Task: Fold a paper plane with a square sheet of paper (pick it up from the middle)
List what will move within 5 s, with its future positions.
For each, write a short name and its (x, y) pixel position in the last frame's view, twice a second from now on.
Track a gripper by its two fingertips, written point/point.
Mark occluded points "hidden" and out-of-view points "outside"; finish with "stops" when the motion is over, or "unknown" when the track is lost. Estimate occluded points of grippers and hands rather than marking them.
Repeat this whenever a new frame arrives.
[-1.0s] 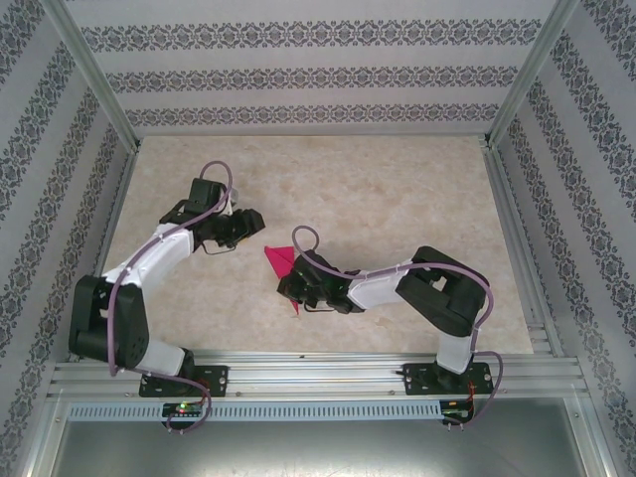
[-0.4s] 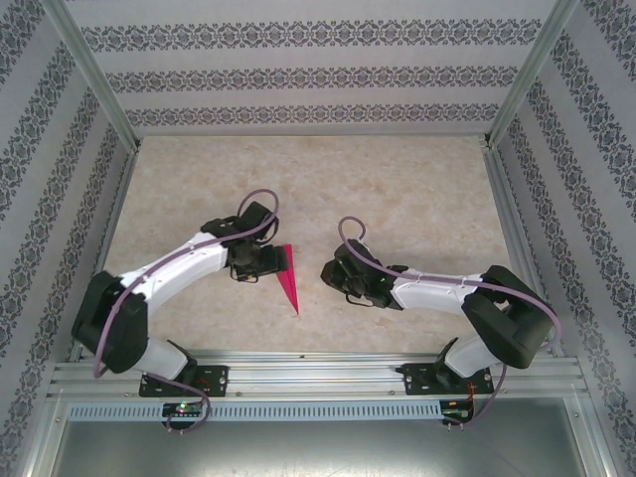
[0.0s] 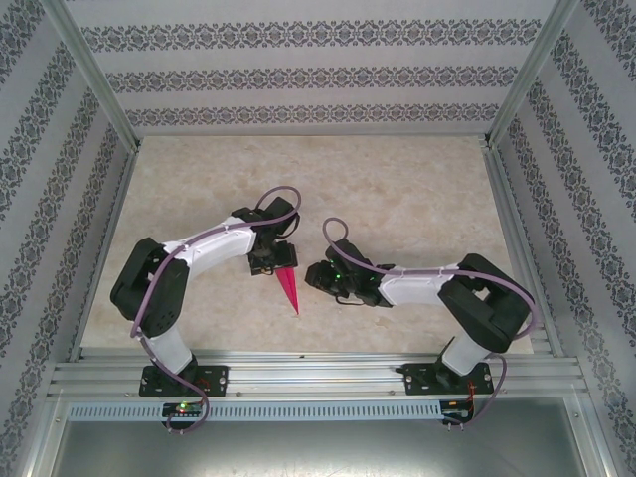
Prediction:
red folded paper plane: (283, 272) (280, 276) (280, 276) (280, 276) (280, 276) (281, 275) (283, 272) (319, 238) stops
robot's left gripper: (266, 270)/(289, 266) (253, 279)/(267, 275) (254, 278)/(266, 274) (254, 278)/(266, 274) (256, 277)/(268, 273) (255, 279)/(267, 275) (245, 272)/(258, 267) (217, 266)/(231, 259) (215, 266)/(229, 259) (211, 266)/(227, 259) (184, 253)/(217, 240)
robot's right gripper: (308, 277)/(316, 281) (288, 279)/(298, 282) (282, 279)/(294, 281) (285, 281)/(298, 283) (274, 287)/(287, 287) (282, 288)/(290, 287) (289, 285)/(289, 285) (322, 245)/(324, 245) (322, 255)/(328, 255) (316, 254)/(329, 255) (337, 216)/(362, 218)

